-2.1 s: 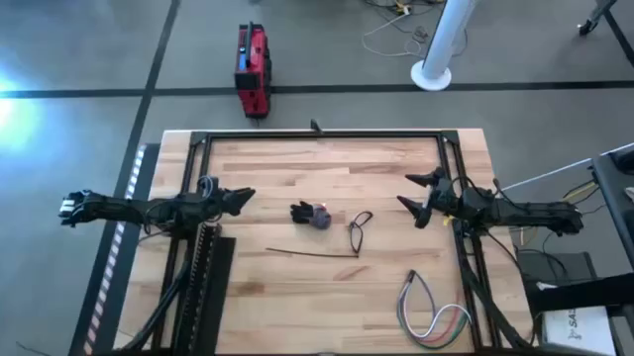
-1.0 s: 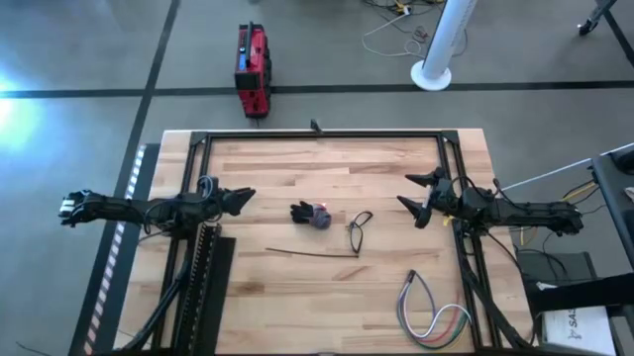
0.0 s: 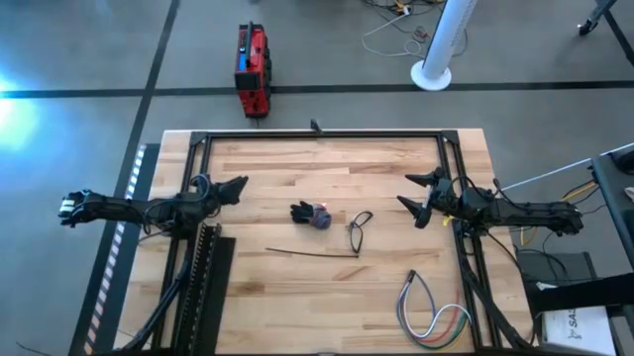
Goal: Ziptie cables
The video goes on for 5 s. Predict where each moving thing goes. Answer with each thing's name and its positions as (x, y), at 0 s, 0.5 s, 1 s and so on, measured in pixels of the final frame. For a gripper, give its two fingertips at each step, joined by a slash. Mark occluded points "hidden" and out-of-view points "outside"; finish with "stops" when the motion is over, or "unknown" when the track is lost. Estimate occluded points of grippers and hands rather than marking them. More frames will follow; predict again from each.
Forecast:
left gripper: (245, 176)/(249, 178) (251, 179)/(256, 184) (263, 190)/(266, 199) (277, 209)/(279, 219) (297, 230)/(298, 241) (312, 238)/(313, 249) (327, 246)/(327, 256) (336, 251)/(336, 261) (336, 253)/(336, 259) stops
right gripper: (404, 176)/(396, 197) (404, 176)/(396, 197) (404, 176)/(396, 197) (404, 176)/(396, 197) (404, 176)/(396, 197) (404, 176)/(396, 197) (404, 176)/(396, 197) (404, 175)/(397, 195) (405, 174)/(398, 192) (406, 172)/(400, 189) (411, 198)/(404, 214)

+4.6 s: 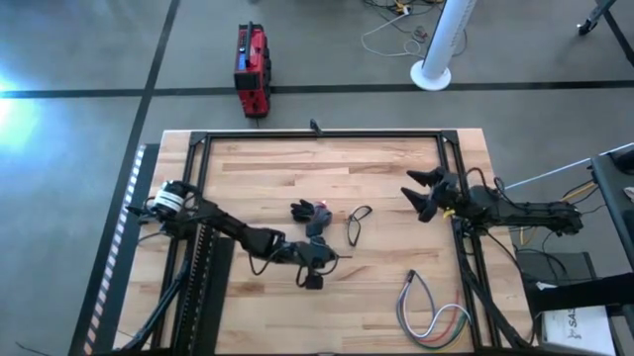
black zip tie: (306, 255) (307, 257) (308, 259) (311, 263) (316, 269) (325, 273) (324, 274) (319, 266) (321, 263) (326, 262) (328, 263)
multicolored cable bundle: (431, 314) (431, 314) (431, 314) (431, 314) (431, 314) (431, 314) (429, 315) (417, 302) (406, 290) (396, 282) (392, 282)
safety glasses: (358, 224) (358, 224) (358, 224) (358, 224) (358, 224) (358, 224) (358, 224) (358, 224) (359, 213) (360, 203) (360, 203)
left gripper: (337, 255)/(337, 258) (339, 257)/(339, 260) (341, 258)/(341, 261) (344, 262)/(344, 265) (349, 268)/(349, 271) (358, 273)/(358, 275) (357, 273)/(357, 275) (353, 254)/(354, 257) (354, 248)/(355, 251) (356, 249)/(357, 252) (355, 250)/(357, 256)
right gripper: (406, 172)/(400, 188) (412, 205)/(406, 221) (418, 237)/(411, 254) (418, 261)/(411, 277) (413, 271)/(404, 283) (411, 274)/(400, 282) (405, 276)/(401, 280) (382, 259)/(380, 263) (367, 253)/(365, 256) (355, 255)/(354, 258) (349, 259)/(348, 262)

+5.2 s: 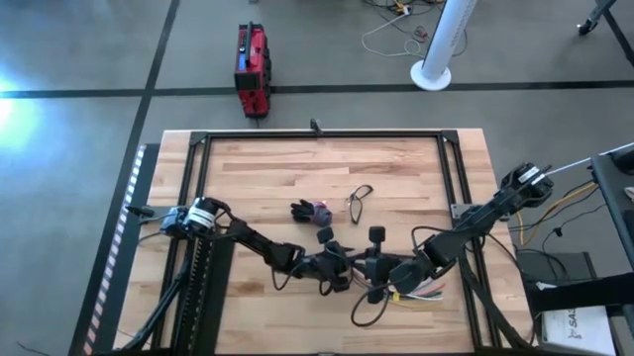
multicolored cable bundle: (390, 282) (389, 282) (375, 279) (361, 276) (354, 274) stops
left gripper: (355, 249)/(357, 258) (345, 242)/(347, 258) (308, 245)/(310, 259) (298, 251)/(301, 262) (294, 255)/(297, 266) (299, 259)/(300, 270) (307, 263)/(308, 273) (313, 266)/(314, 275) stops
right gripper: (348, 259)/(347, 262) (347, 258)/(346, 261) (327, 256)/(326, 260) (309, 248)/(308, 254) (300, 240)/(298, 247) (312, 235)/(309, 245) (330, 241)/(329, 252) (338, 252)/(337, 262) (348, 258)/(348, 266) (359, 257)/(359, 265) (363, 256)/(363, 262)

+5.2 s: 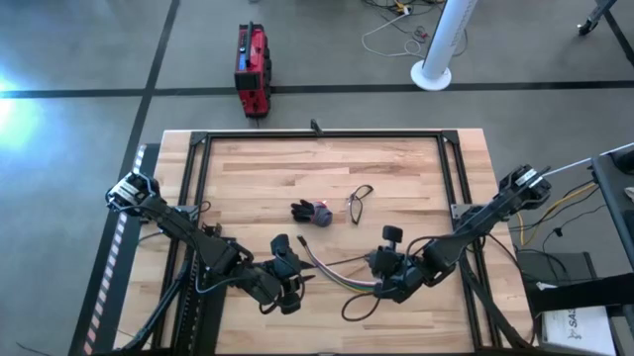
left gripper: (315, 266)/(316, 276) (321, 266)/(322, 276) (316, 269)/(318, 280) (306, 254)/(309, 267) (309, 244)/(309, 258) (310, 242)/(307, 255) (309, 242)/(305, 253) (308, 244)/(304, 250) (309, 245)/(306, 249) (316, 243)/(313, 247) (317, 242)/(314, 246)
right gripper: (365, 255)/(364, 260) (362, 262)/(361, 268) (361, 281)/(360, 289) (357, 285)/(357, 295) (357, 286)/(357, 300) (357, 279)/(359, 294) (359, 270)/(361, 287) (357, 259)/(360, 272) (357, 257)/(360, 269) stops

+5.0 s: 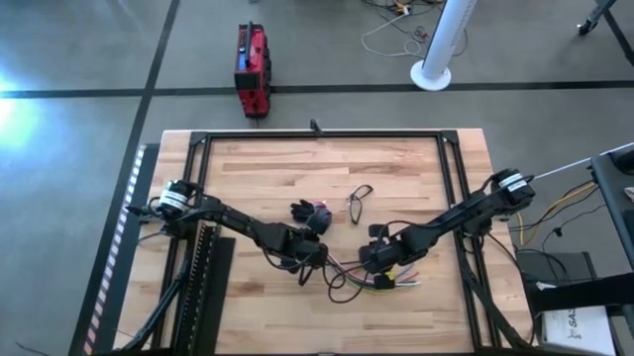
black zip tie: (328, 265) (328, 264) (330, 265) (331, 267) (321, 274) (308, 282) (300, 290) (300, 297) (300, 305) stops
multicolored cable bundle: (358, 272) (359, 267) (354, 261) (349, 254) (341, 254) (333, 256) (328, 257) stops
left gripper: (317, 242)/(314, 246) (318, 233)/(315, 237) (316, 225)/(313, 229) (314, 216)/(311, 220) (314, 212)/(311, 218) (316, 209)/(312, 218) (315, 216)/(311, 226) (309, 237)/(309, 247) (303, 259)/(306, 268) (305, 266)/(309, 276) (311, 265)/(315, 276)
right gripper: (360, 259)/(362, 265) (360, 261)/(361, 265) (361, 262)/(362, 265) (362, 262)/(363, 266) (355, 271)/(356, 275) (345, 281)/(346, 285) (339, 288)/(340, 292) stops

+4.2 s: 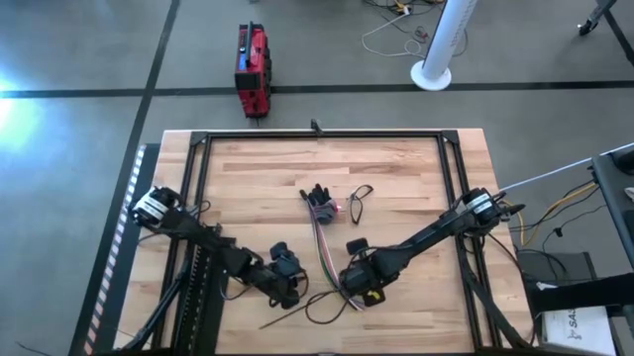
black zip tie: (300, 308) (299, 307) (299, 306) (298, 306) (297, 306) (297, 307) (305, 297) (311, 292) stops
left gripper: (301, 267)/(305, 277) (307, 266)/(311, 276) (313, 264)/(317, 276) (319, 263)/(323, 275) (318, 266)/(322, 277) (318, 267)/(322, 278) (310, 274)/(314, 285) (303, 279)/(305, 290) (299, 283)/(300, 293) (299, 282)/(300, 292) (294, 283)/(295, 293)
right gripper: (338, 288)/(339, 292) (335, 287)/(336, 291) (333, 286)/(334, 290) (331, 286)/(332, 290) (333, 288)/(334, 292) (333, 289)/(334, 293) (336, 287)/(337, 291) (344, 283)/(345, 287) stops

